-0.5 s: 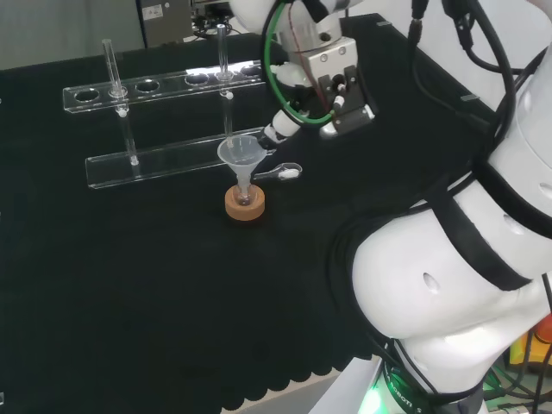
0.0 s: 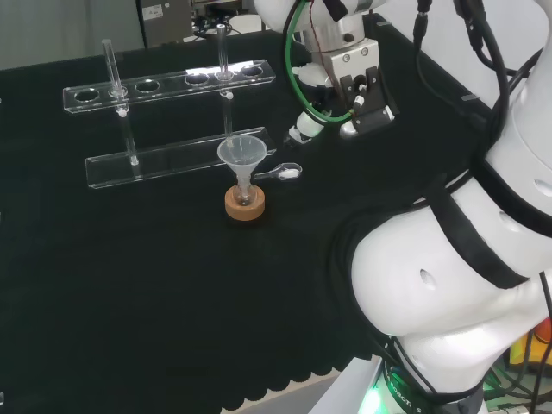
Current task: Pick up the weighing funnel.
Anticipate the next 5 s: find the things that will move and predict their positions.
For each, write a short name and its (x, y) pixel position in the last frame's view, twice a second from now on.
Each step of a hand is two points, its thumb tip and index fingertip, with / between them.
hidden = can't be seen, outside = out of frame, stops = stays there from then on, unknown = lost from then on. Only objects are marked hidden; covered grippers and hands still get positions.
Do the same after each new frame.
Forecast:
black and white robot hand: (288, 143)/(291, 110) (295, 145)/(296, 112) (302, 147)/(301, 115) (299, 155)/(296, 124) (288, 167)/(284, 136) (281, 174)/(277, 145) (281, 179)/(277, 151) (282, 183)/(279, 156) (282, 184)/(279, 159) (282, 185)/(279, 162) (281, 186)/(280, 164)

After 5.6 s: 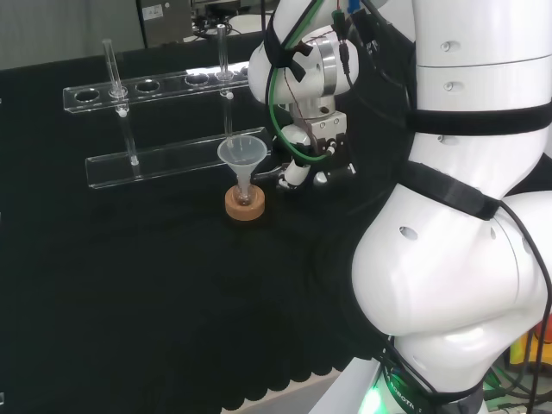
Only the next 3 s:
small glass weighing funnel: (279, 173) (279, 173) (279, 173) (279, 173) (281, 172) (288, 161) (295, 147)
black and white robot hand: (281, 186)/(281, 166) (281, 186)/(283, 166) (282, 186)/(284, 167) (282, 186)/(284, 167) (283, 186)/(287, 167) (290, 175)/(293, 156) (297, 161)/(300, 142)

